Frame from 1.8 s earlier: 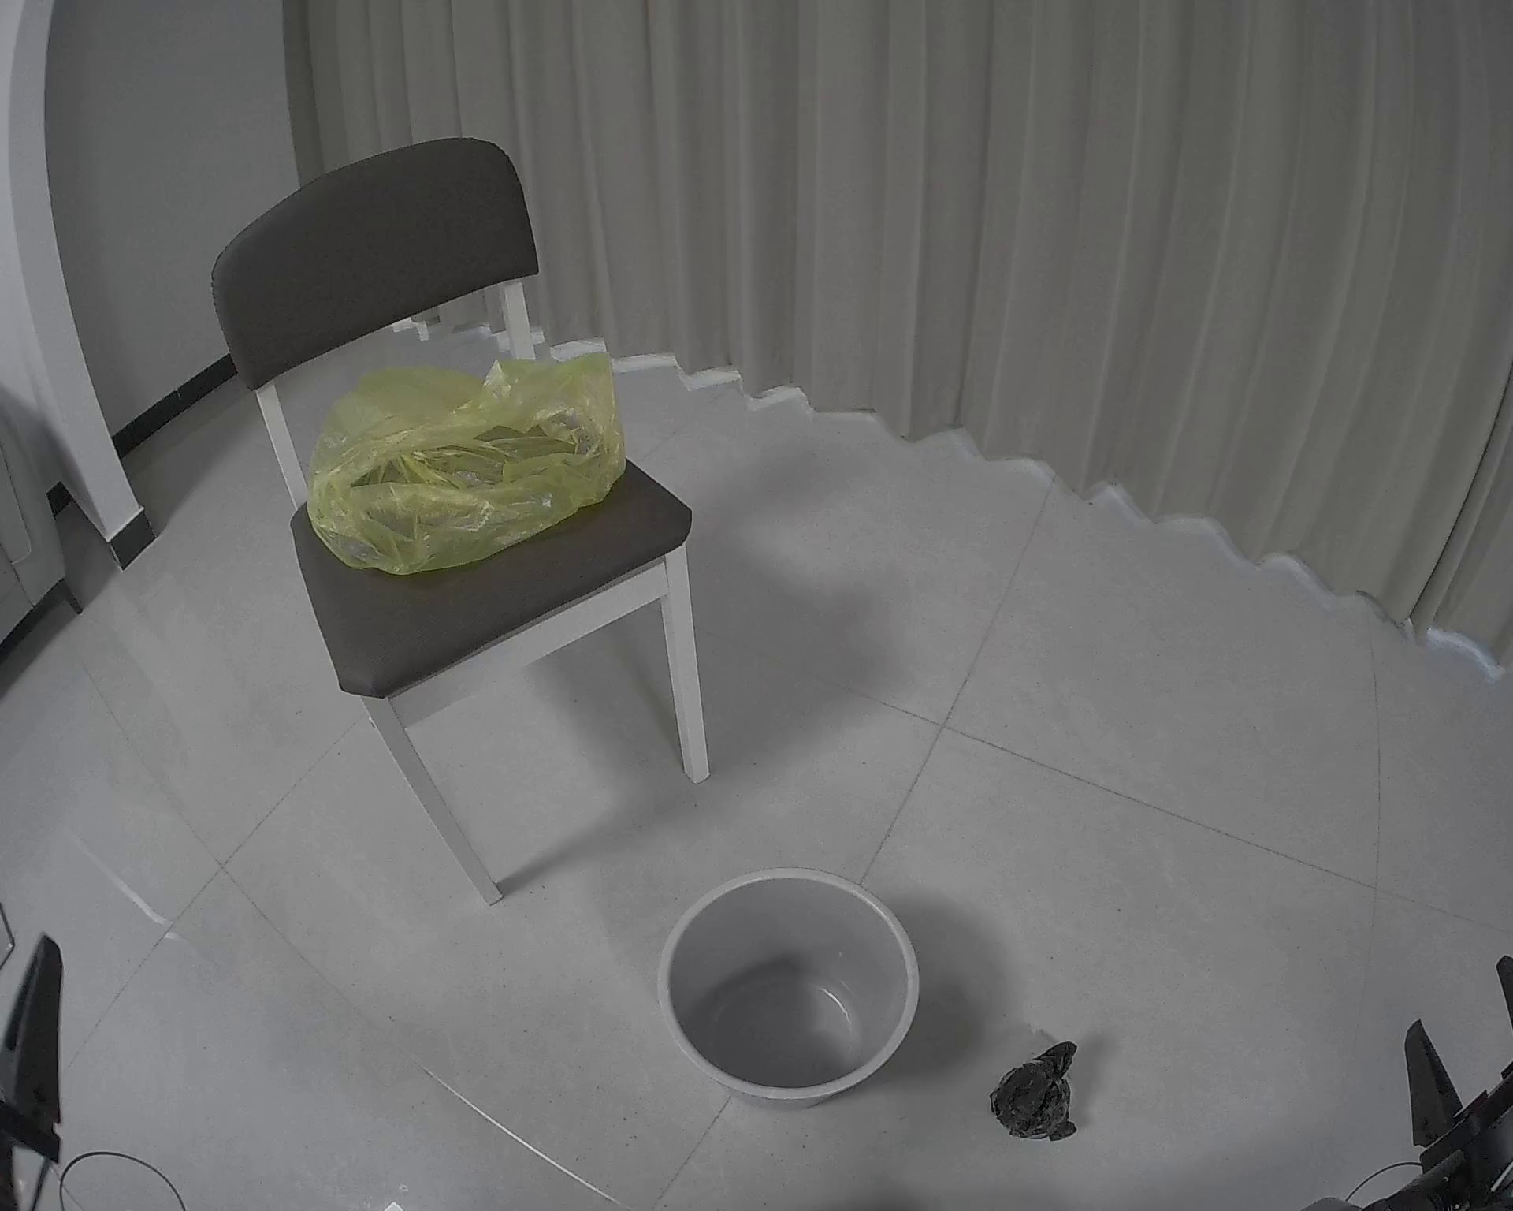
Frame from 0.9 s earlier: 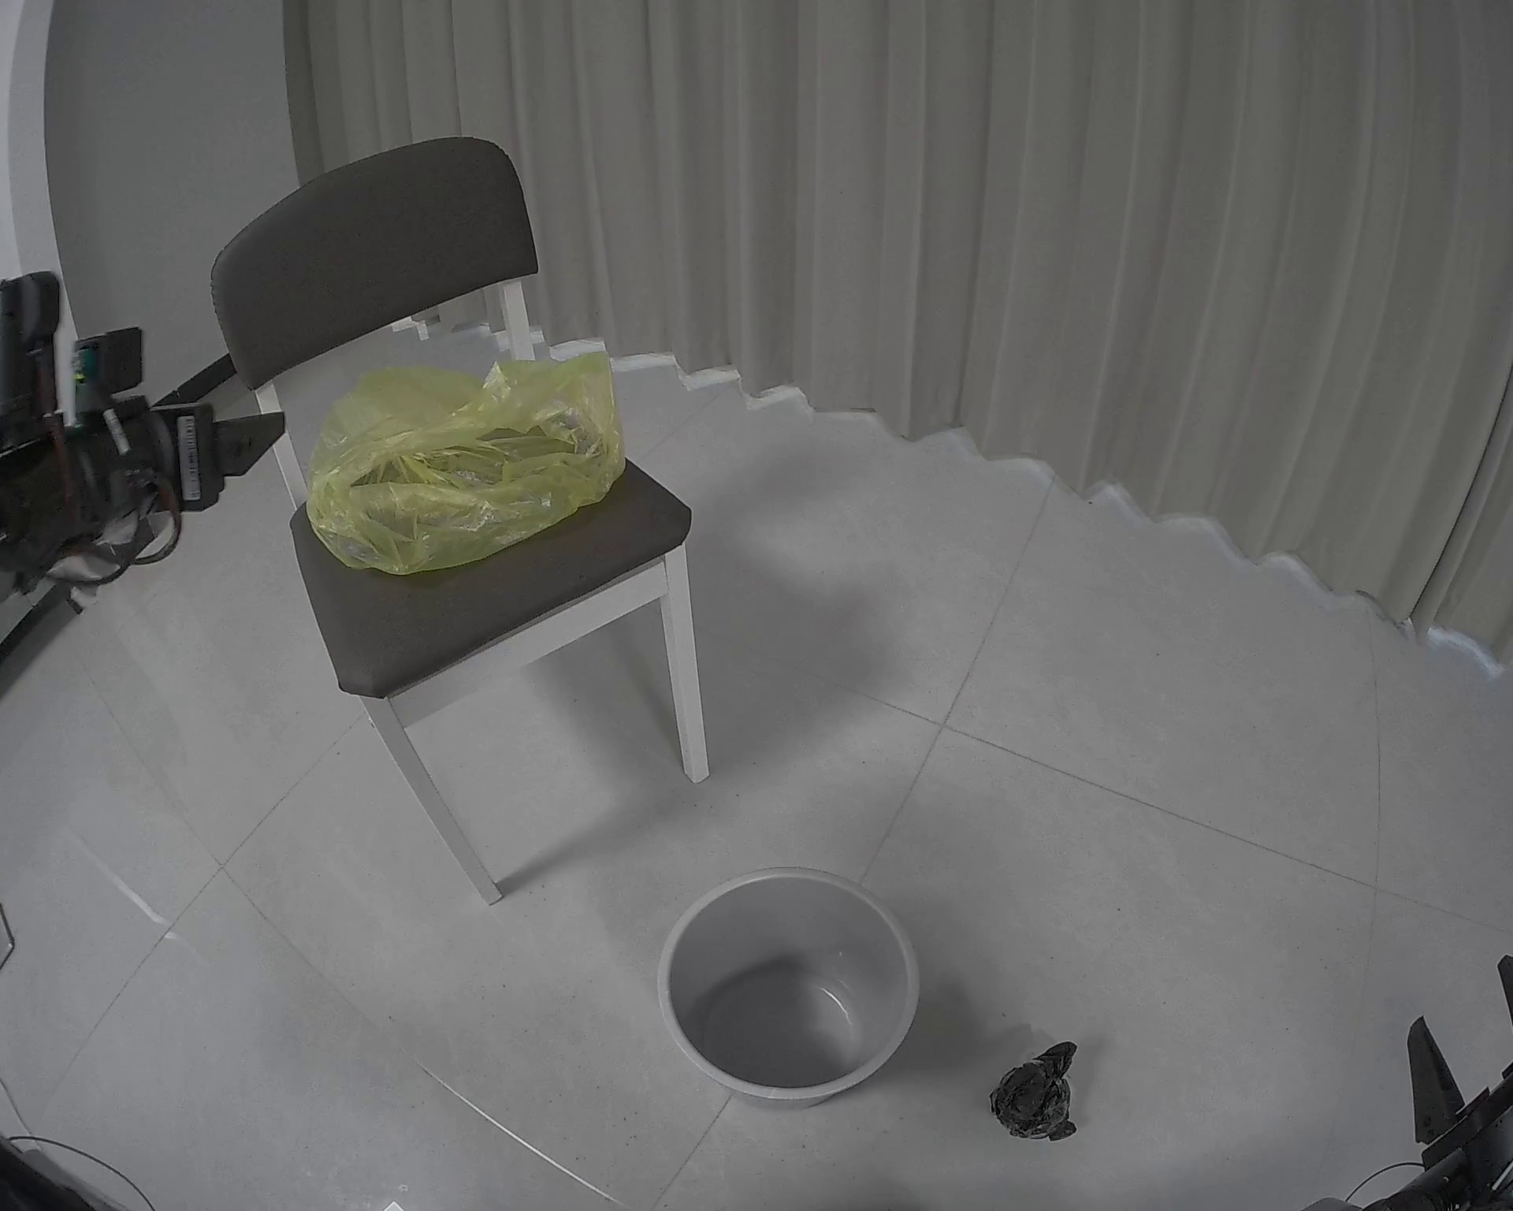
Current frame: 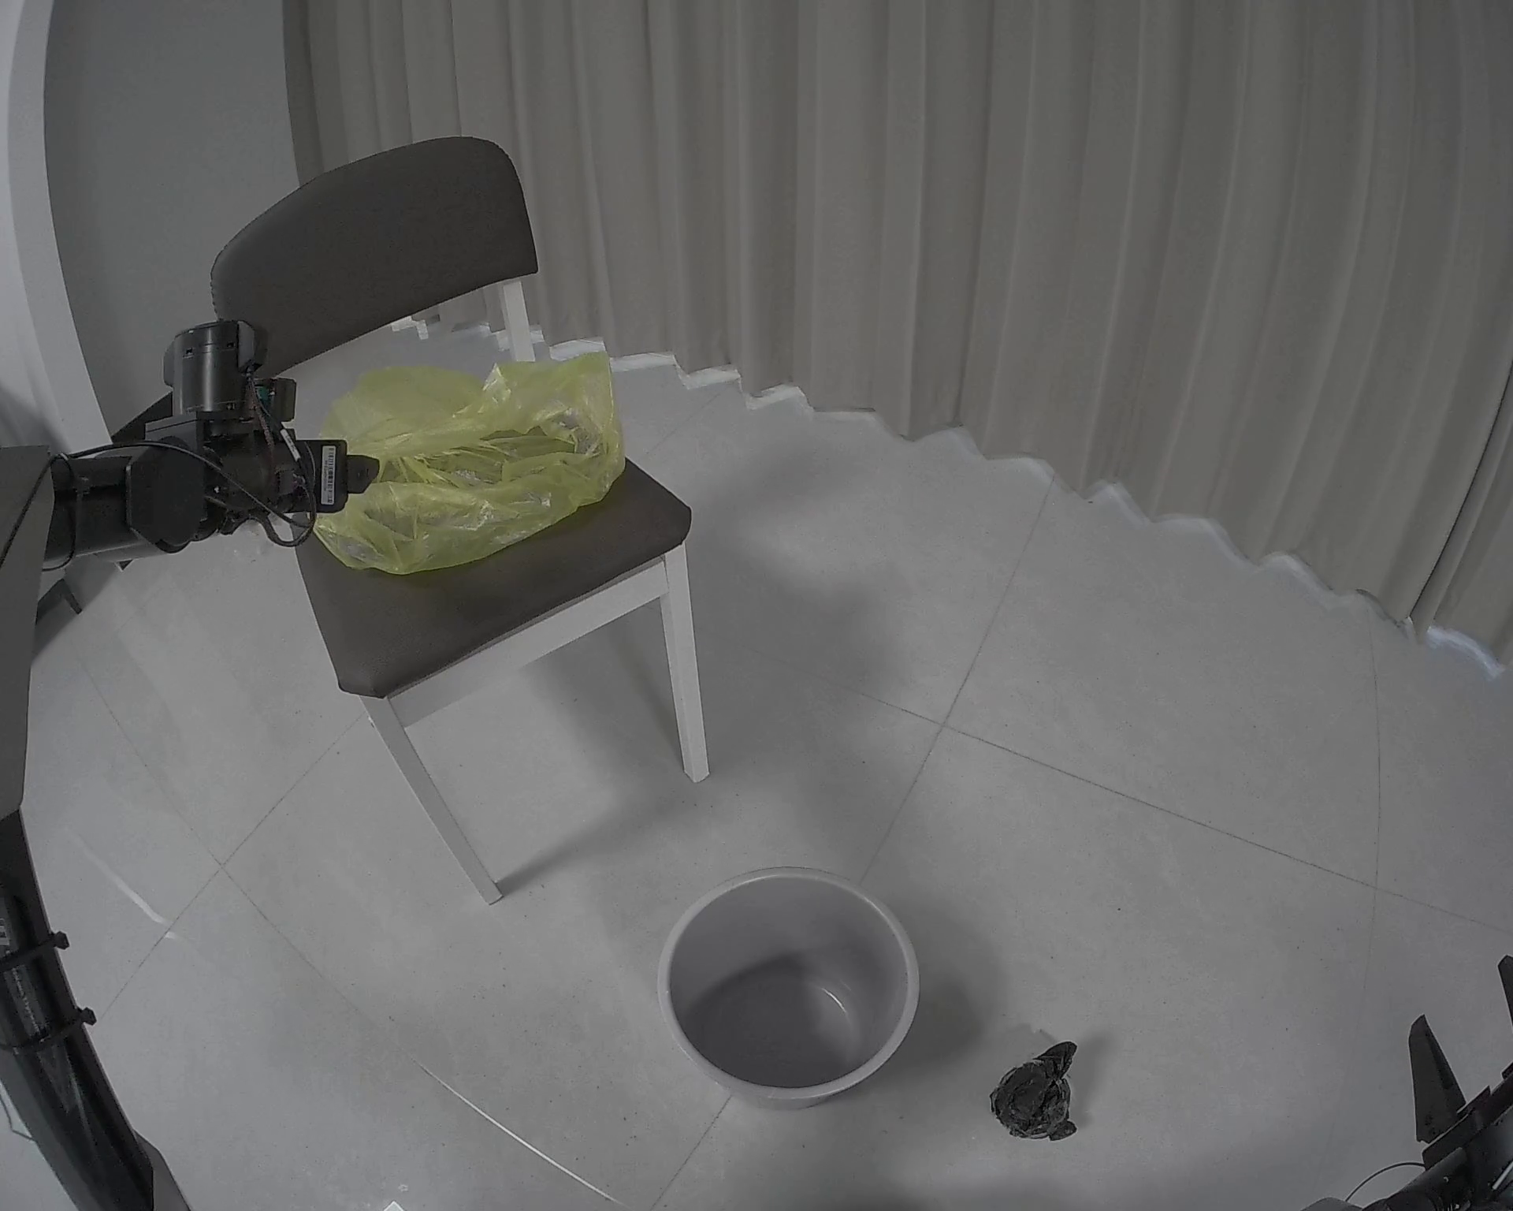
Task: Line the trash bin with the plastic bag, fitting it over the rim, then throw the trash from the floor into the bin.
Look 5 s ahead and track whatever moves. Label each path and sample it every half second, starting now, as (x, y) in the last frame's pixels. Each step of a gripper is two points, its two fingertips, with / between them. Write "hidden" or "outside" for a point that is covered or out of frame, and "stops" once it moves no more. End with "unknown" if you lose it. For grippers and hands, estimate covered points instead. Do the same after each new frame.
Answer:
yellow plastic bag: (466, 466) (466, 466) (465, 467) (463, 468) (459, 429) (434, 407) (524, 507) (705, 669) (886, 831) (922, 810) (913, 790)
robot's left gripper: (280, 470)/(375, 473) (306, 487)/(399, 492) (313, 529)/(400, 531) (362, 570)/(373, 570) (353, 475)/(357, 475) (415, 278)/(420, 277) (523, 385)/(529, 388) (646, 614)/(651, 626) (879, 702)/(888, 718) (969, 637)/(979, 653) (1007, 552)/(1019, 567)
robot's right gripper: (1424, 1017)/(1504, 963) (1424, 1017)/(1504, 963) (1423, 1018)/(1504, 963) (1424, 1017)/(1504, 963) (1422, 1019)/(1504, 962) (1508, 948)/outside outside (1366, 535)/(1418, 510) (1148, 536)/(1223, 511) (1132, 784)/(1200, 720) (1112, 863)/(1165, 792)

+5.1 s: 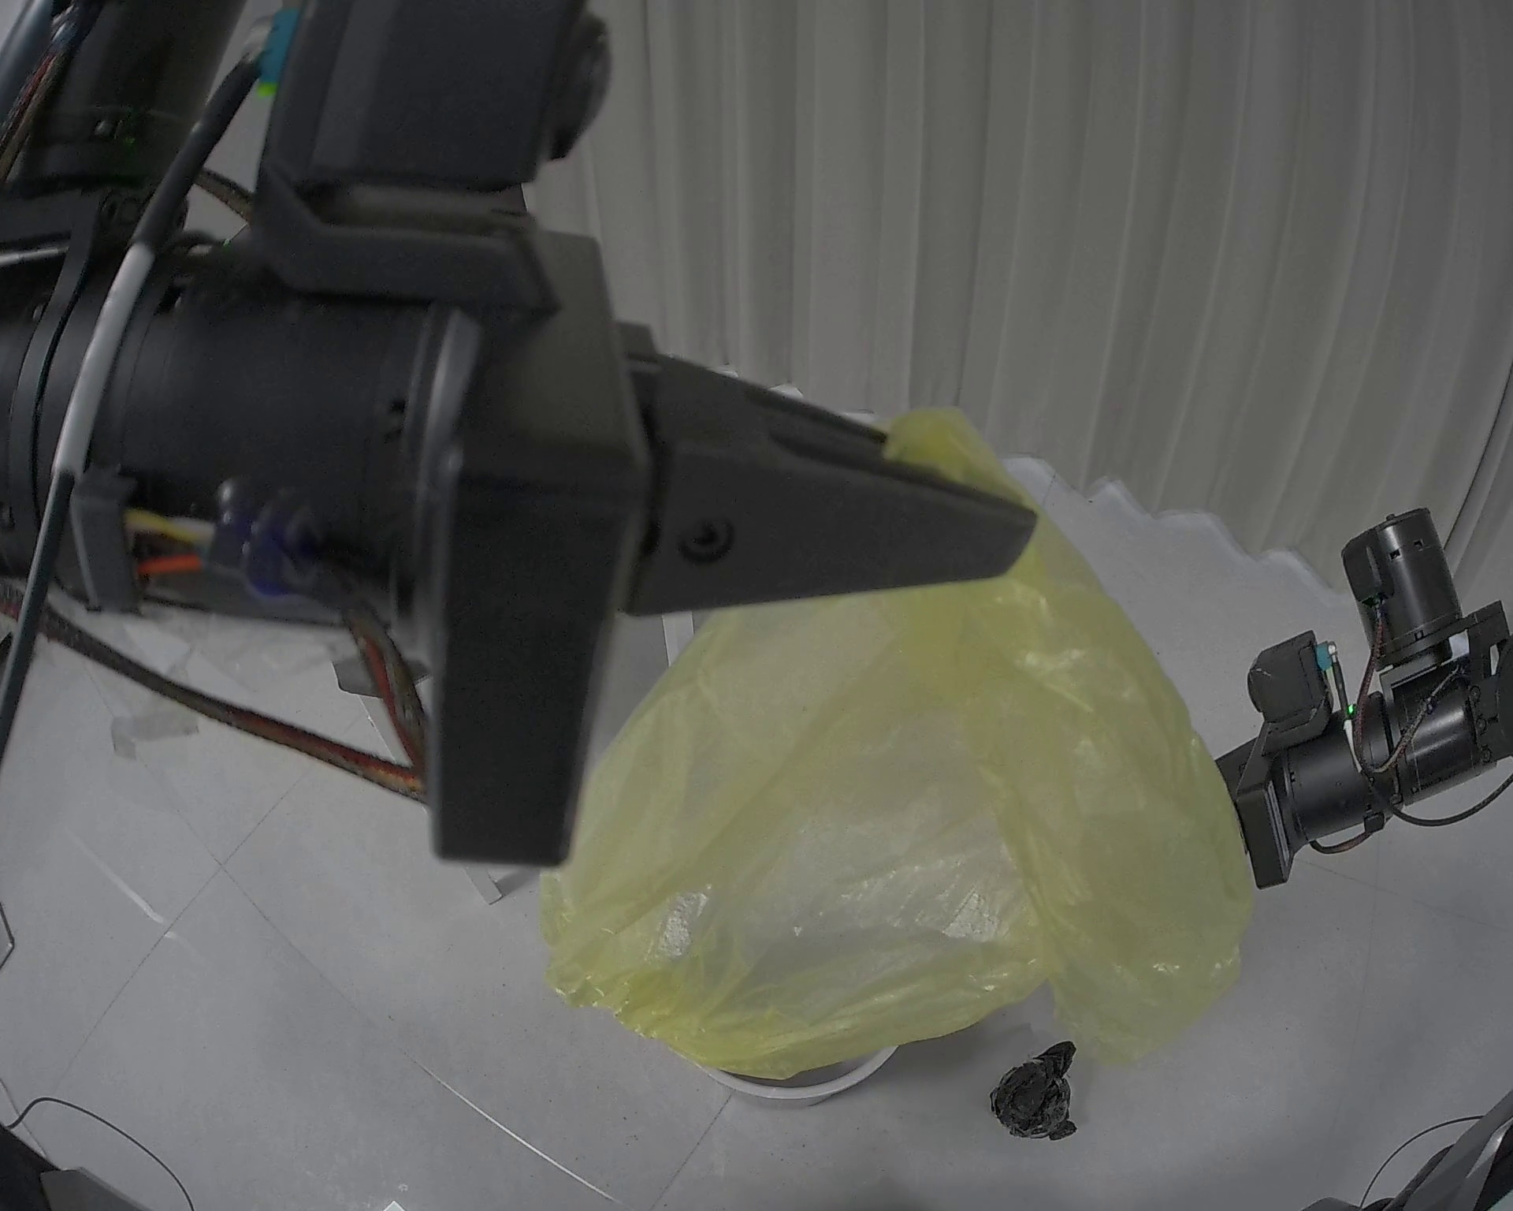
yellow plastic bag: (910, 788) (946, 809) (911, 821) (877, 833) (866, 887) (852, 937) (822, 964) (811, 991) (811, 1001) stops
robot's left gripper: (1014, 532)/(1026, 547) (1021, 509)/(1033, 524) (775, 598)/(784, 606) (688, 738)/(696, 741) (679, 813)/(685, 815) (685, 854)/(691, 855) (654, 937)/(659, 938) (635, 1001)/(640, 1002) (616, 1001)/(620, 1003) (631, 994)/(635, 996) (559, 995)/(652, 1041)
robot's right gripper: (1109, 877)/(1162, 805) (1128, 884)/(1143, 863) (1139, 847)/(1142, 844) (1038, 850)/(1041, 847) (992, 907)/(995, 904) (961, 929)/(964, 926) (918, 939)/(921, 936) (904, 961)/(907, 959) (903, 980)/(916, 969) (894, 964)/(963, 896) (843, 927)/(912, 862)

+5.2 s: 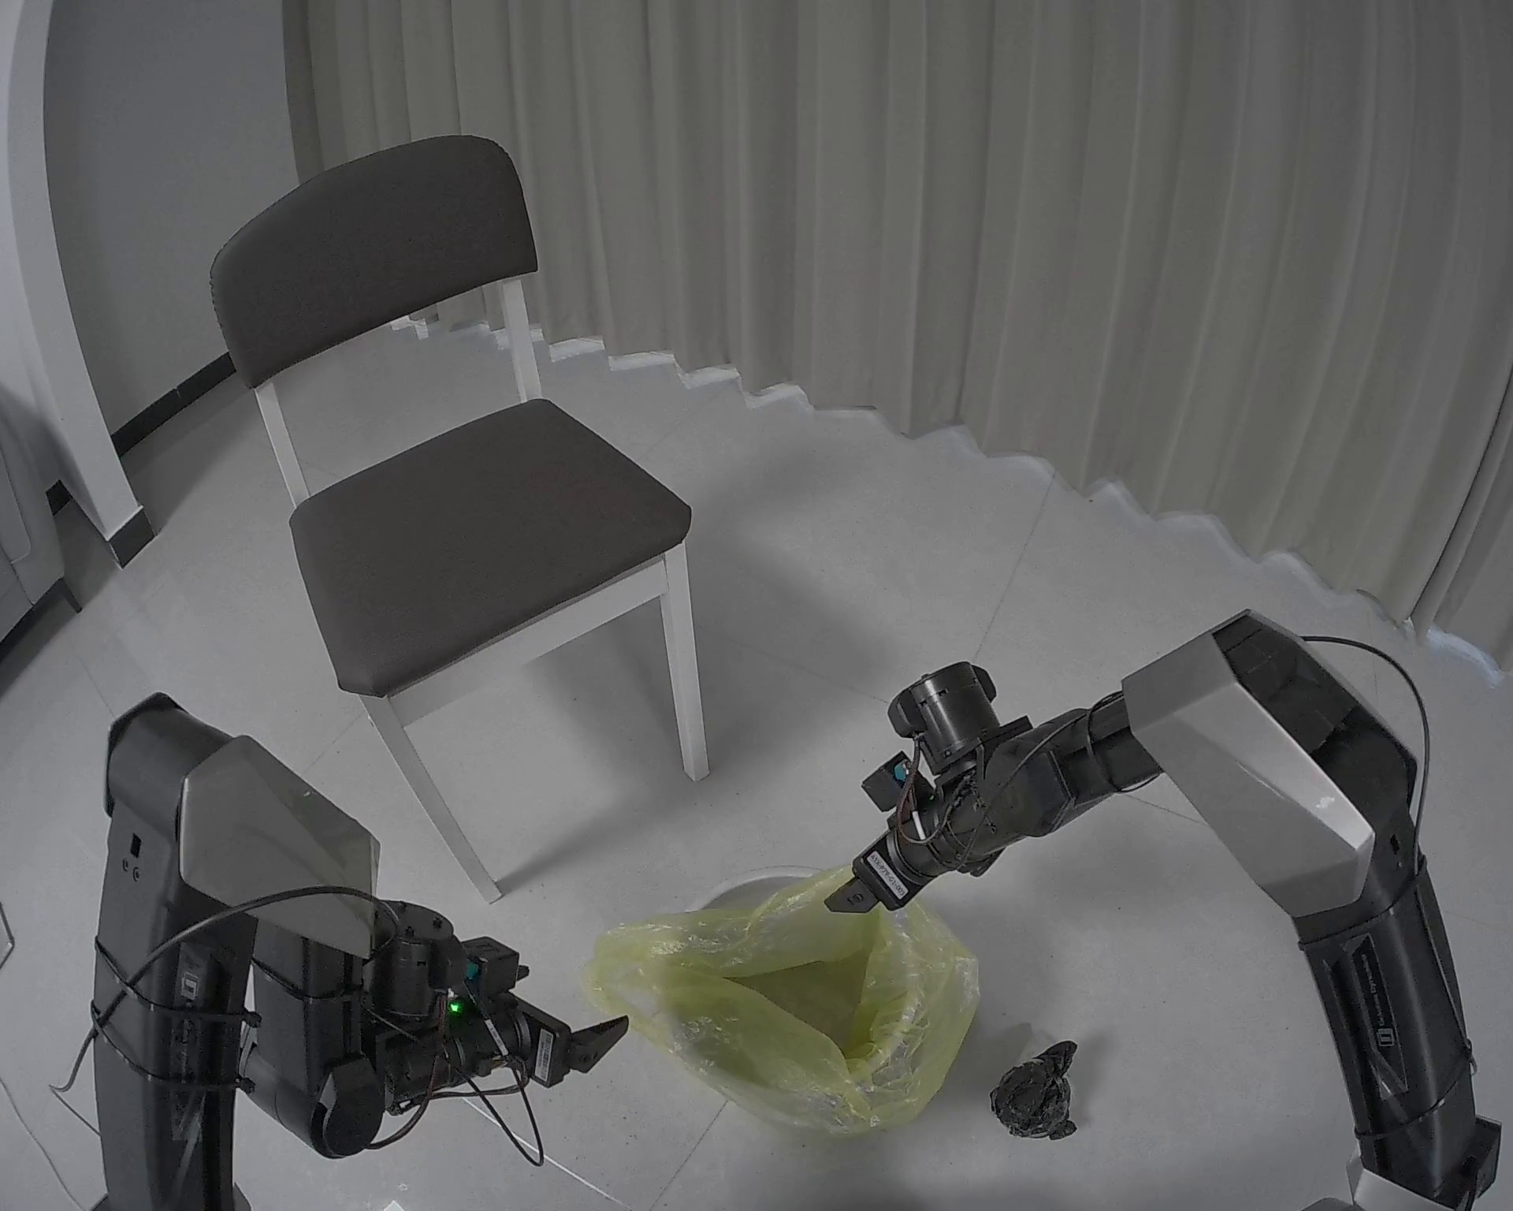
yellow plastic bag: (799, 1001) (795, 982) (792, 967) stops
robot's left gripper: (530, 977)/(624, 1028) (525, 940)/(621, 991) (522, 944)/(619, 995) (523, 947)/(619, 996) (539, 909)/(636, 952) (564, 883)/(655, 912) (567, 844)/(656, 871) (564, 842)/(655, 872) (647, 816)/(736, 850) (665, 810)/(748, 848) (641, 796)/(722, 831)
robot's right gripper: (833, 901)/(905, 840) (851, 829)/(855, 826) (841, 804)/(845, 801) (833, 793)/(848, 784) (821, 839)/(899, 793) (905, 842)/(984, 796) (966, 810)/(1045, 769) (983, 819)/(1061, 780) (977, 823)/(1056, 783) (972, 816)/(1050, 776) (968, 813)/(1046, 773)

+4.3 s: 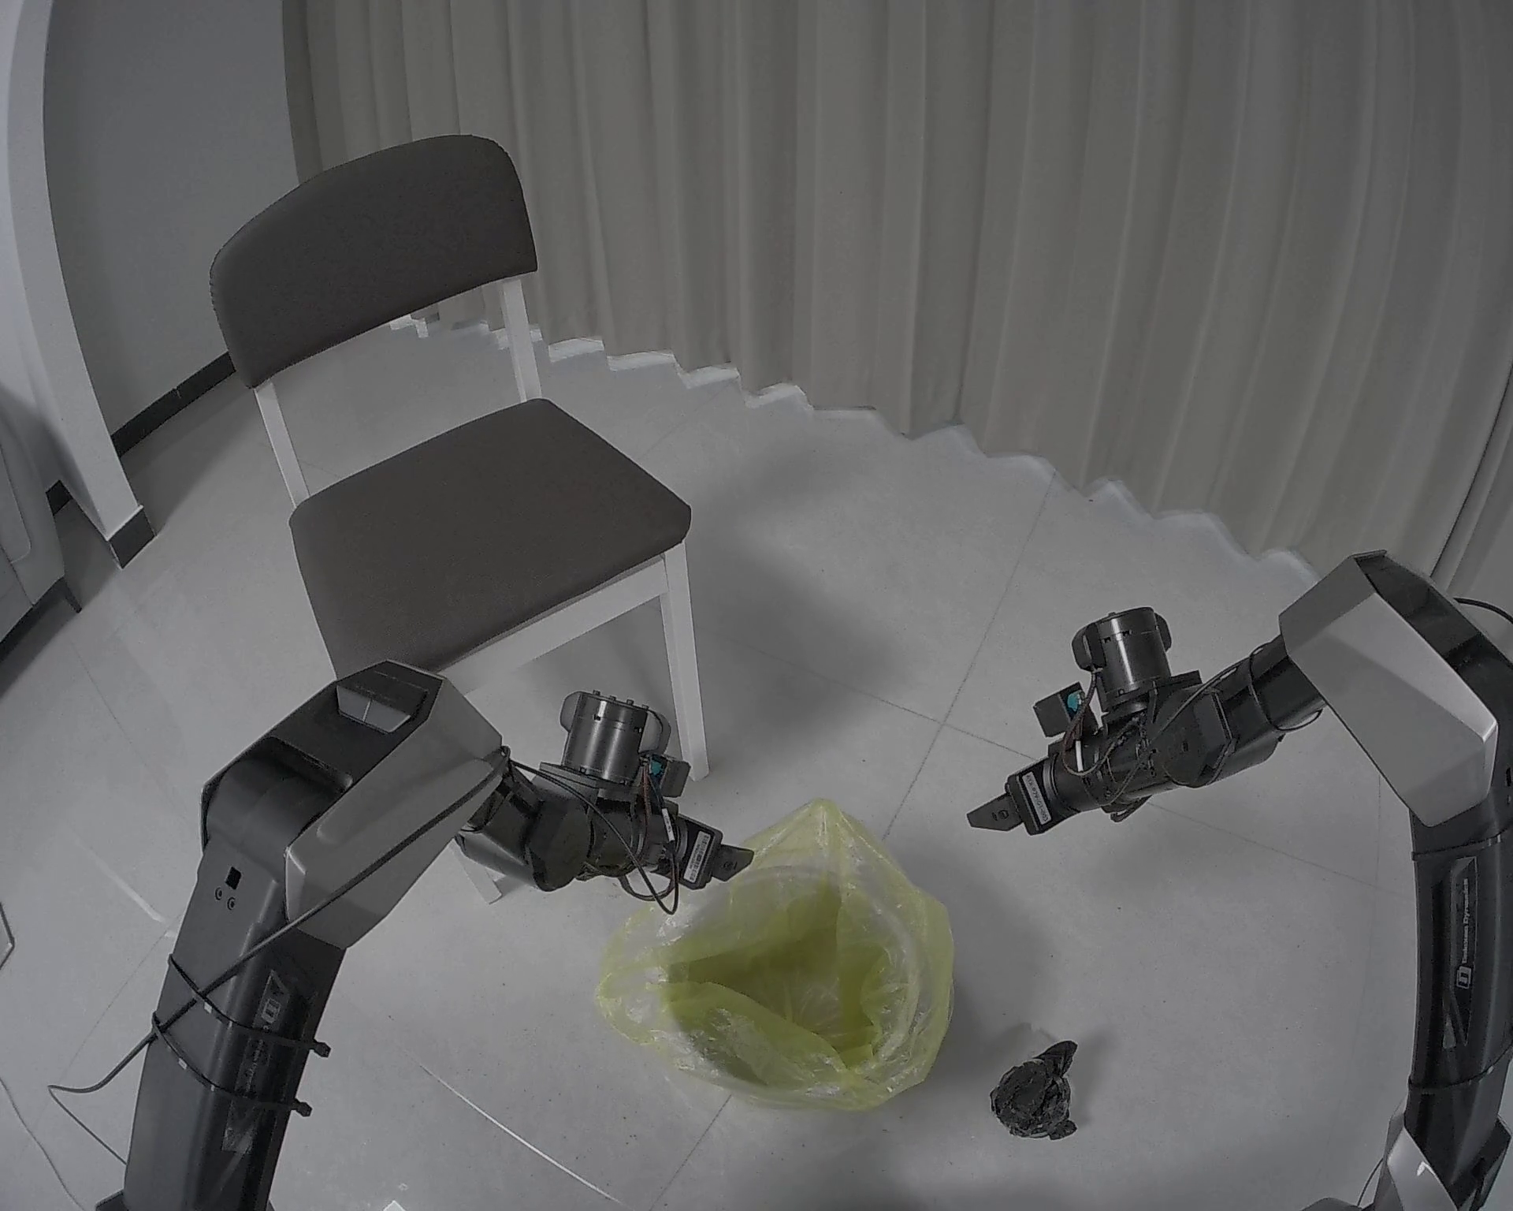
robot's left gripper: (663, 818)/(748, 857) (646, 792)/(728, 828) (651, 824)/(731, 860) (630, 785)/(716, 814) (592, 769)/(683, 798) (561, 756)/(656, 784) (564, 742)/(659, 770) stops
robot's right gripper: (974, 817)/(1052, 777) (969, 812)/(1047, 773) (970, 820)/(1047, 781) (972, 827)/(1048, 788) (924, 875)/(1001, 825) (888, 887)/(961, 830) (908, 885)/(973, 826) (895, 850)/(961, 796) (856, 816)/(925, 766) (851, 843)/(919, 796) (894, 873)/(960, 832)

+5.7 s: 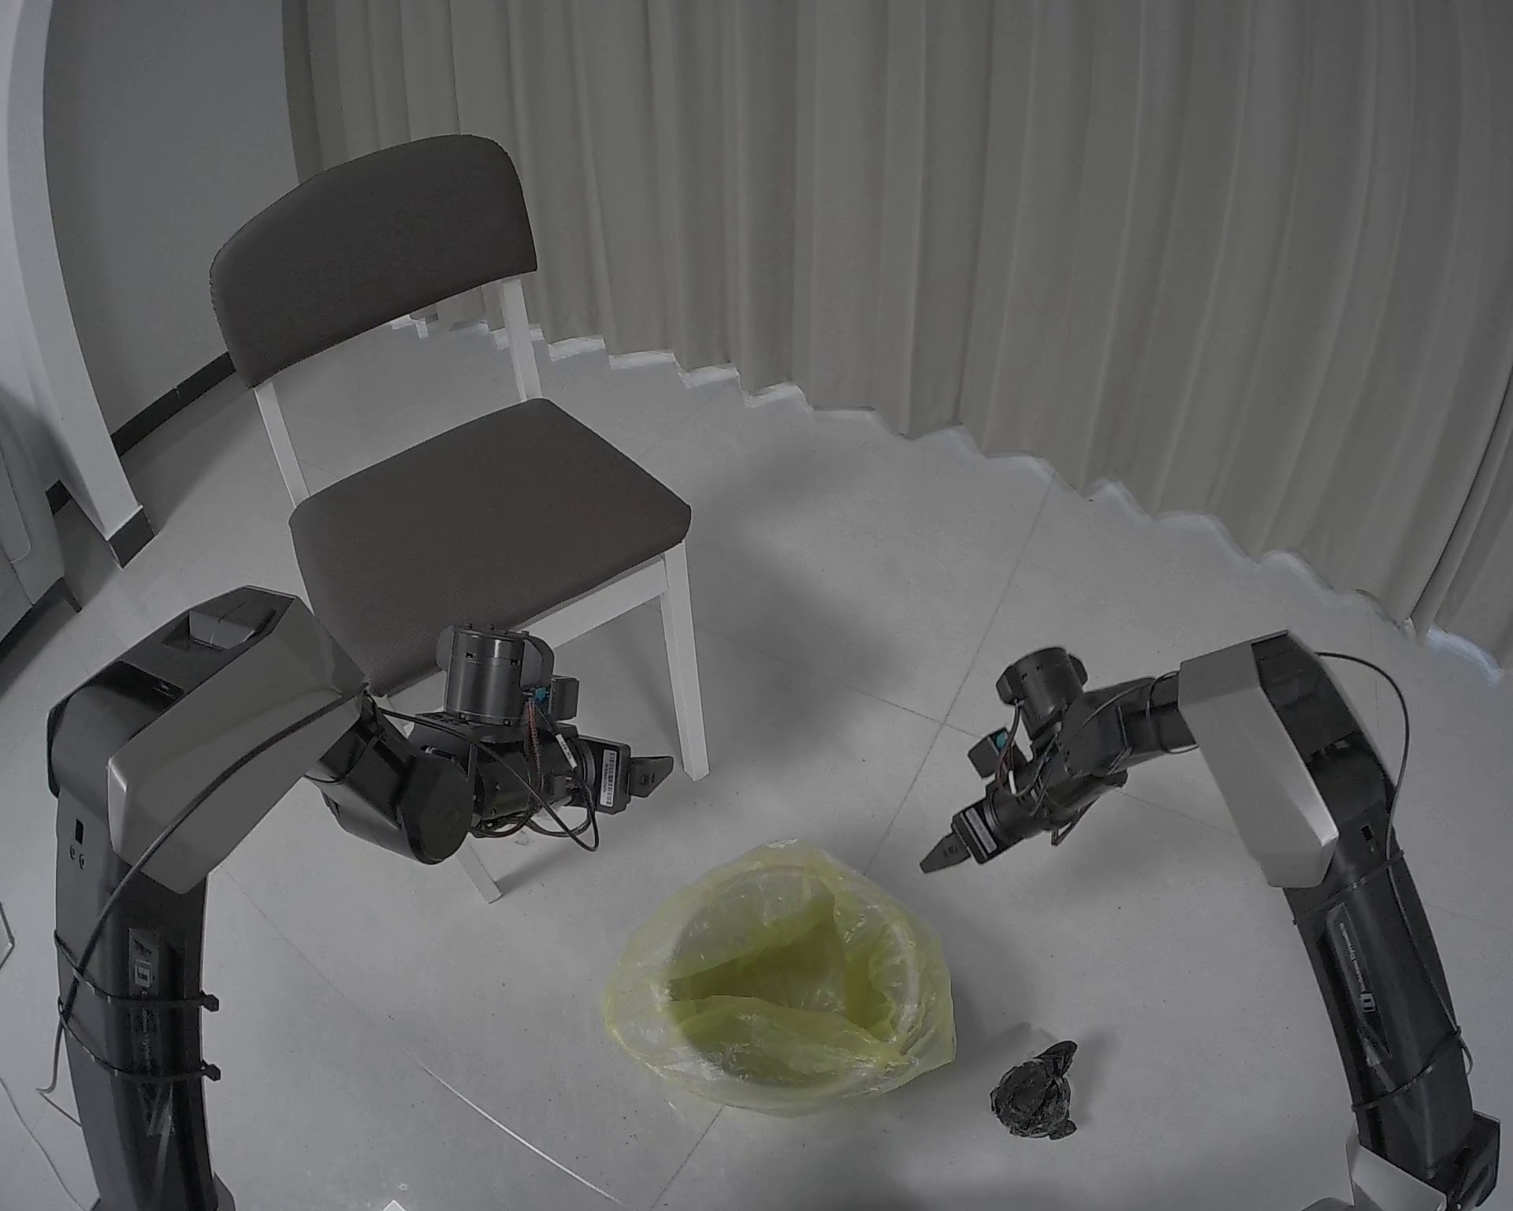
yellow plastic bag: (780, 979) (780, 953) (779, 893) (783, 889) (783, 889) (835, 892) (928, 889) (955, 867) (943, 869) (910, 889) (799, 887)
crumpled black trash: (1033, 1093) (1032, 1070) (1028, 1014) (1028, 1010) (1028, 1011) (1044, 1024) (1062, 1029) (1083, 979) (1105, 956) (1111, 960) (1035, 901)
robot's left gripper: (573, 745)/(669, 767) (580, 755)/(673, 780) (582, 742)/(675, 758) (580, 755)/(675, 770) (588, 785)/(682, 802) stops
robot's right gripper: (927, 866)/(995, 828) (964, 799)/(1034, 761) (996, 816)/(1064, 779) (1003, 840)/(1068, 807) (1013, 990)/(1076, 960) (1015, 1010)/(1060, 987) (1052, 991)/(1055, 989) (1096, 927)/(1099, 926) (1104, 917)/(1108, 916) (1134, 912)/(1138, 911) (1051, 841)/(1054, 841)

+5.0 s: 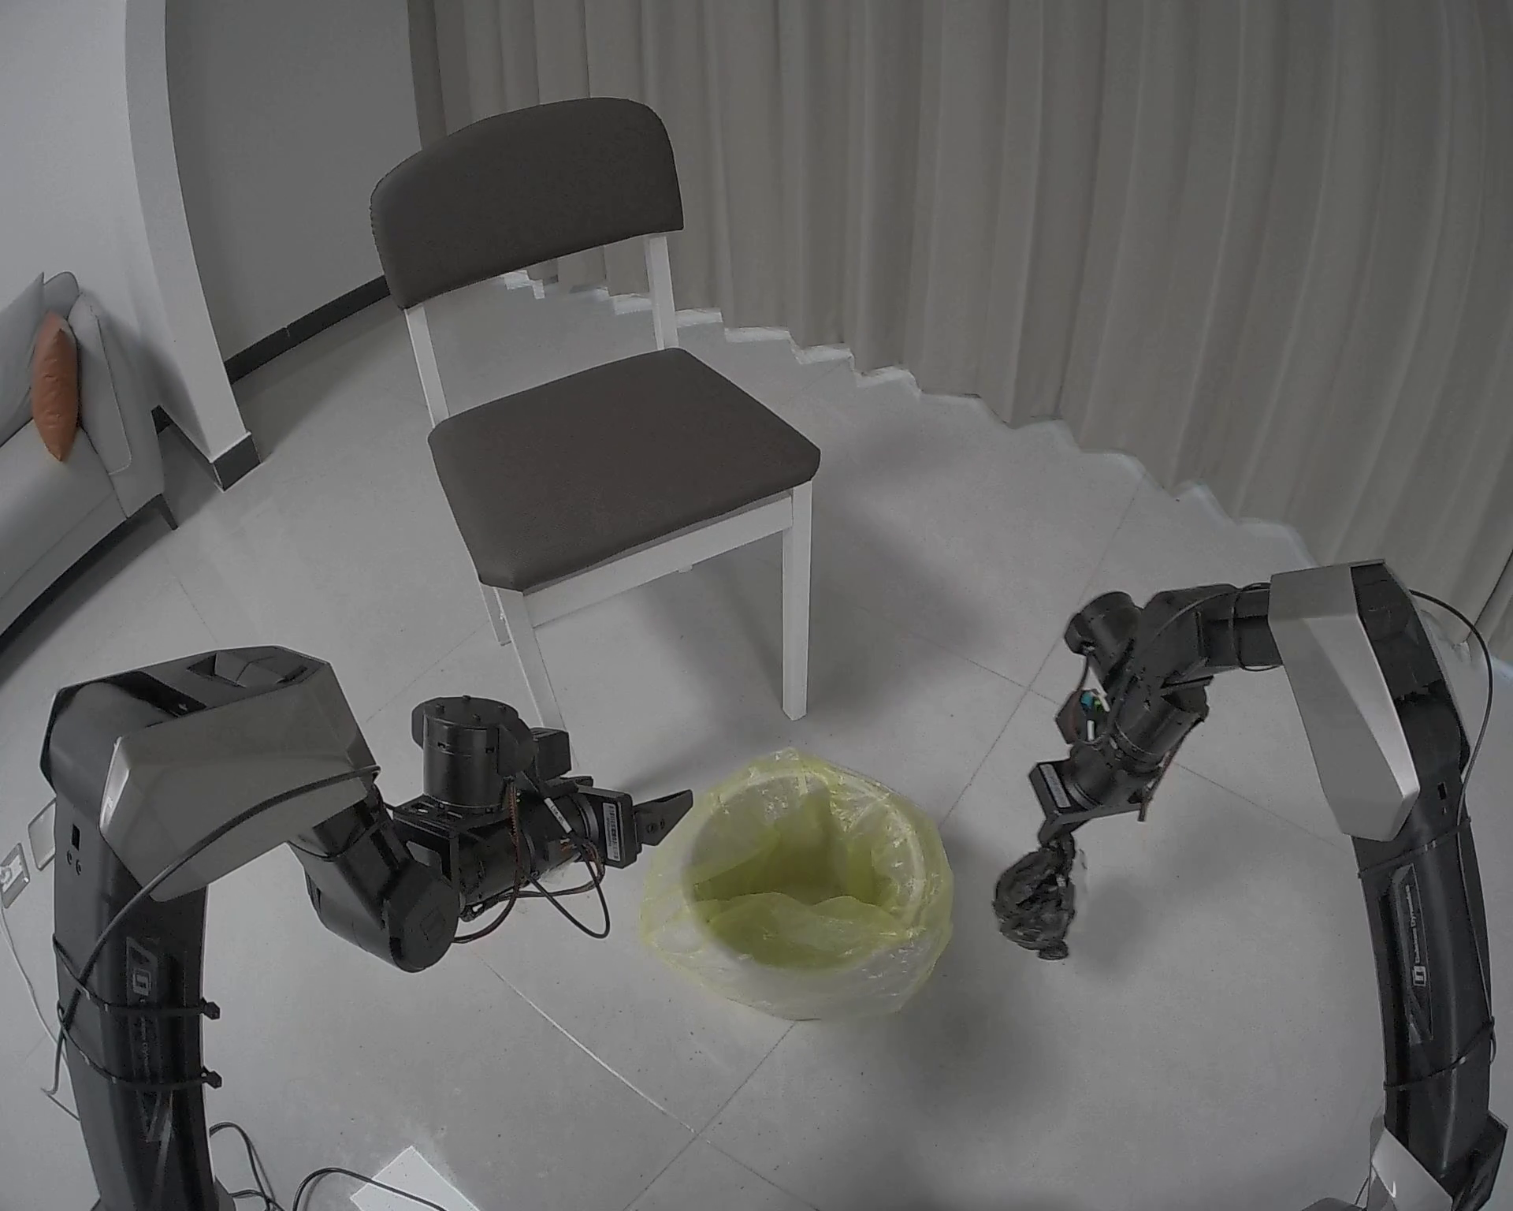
crumpled black trash: (1035, 901) (915, 863) (873, 851) (831, 867) (788, 879) (745, 892) stops
robot's left gripper: (594, 784)/(689, 802) (577, 767)/(672, 784) (566, 757)/(661, 773) (559, 762)/(655, 779) (558, 764)/(654, 781) (558, 774)/(654, 793) (559, 781)/(655, 800) (561, 781)/(657, 800) (527, 749)/(629, 766) (363, 654)/(478, 662) (113, 754)/(199, 793)
robot's right gripper: (1051, 841)/(1054, 841) (948, 789)/(952, 788) (881, 743)/(886, 742) (832, 801)/(856, 793) (808, 826)/(902, 794) (809, 825)/(898, 796) (801, 869)/(889, 835) (842, 898)/(928, 860) (945, 753)/(1042, 718) (1191, 619)/(1290, 594) (1471, 678)/outside

